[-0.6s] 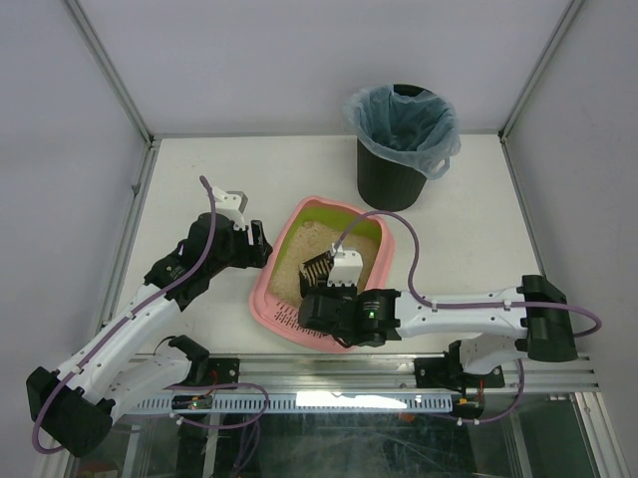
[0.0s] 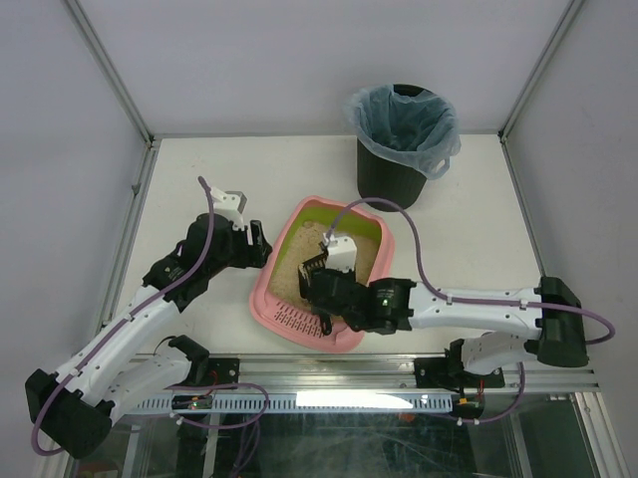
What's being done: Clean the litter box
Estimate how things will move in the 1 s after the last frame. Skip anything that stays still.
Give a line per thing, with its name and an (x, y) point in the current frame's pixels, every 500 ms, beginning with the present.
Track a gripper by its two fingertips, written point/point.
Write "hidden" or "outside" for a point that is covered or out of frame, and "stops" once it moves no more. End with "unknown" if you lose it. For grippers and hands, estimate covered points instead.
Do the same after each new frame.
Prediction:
robot's left gripper: (245, 244)/(269, 247) (232, 236)/(262, 239) (193, 235)/(229, 229)
robot's right gripper: (310, 292)/(331, 287) (357, 237)/(389, 230) (424, 236)/(455, 236)

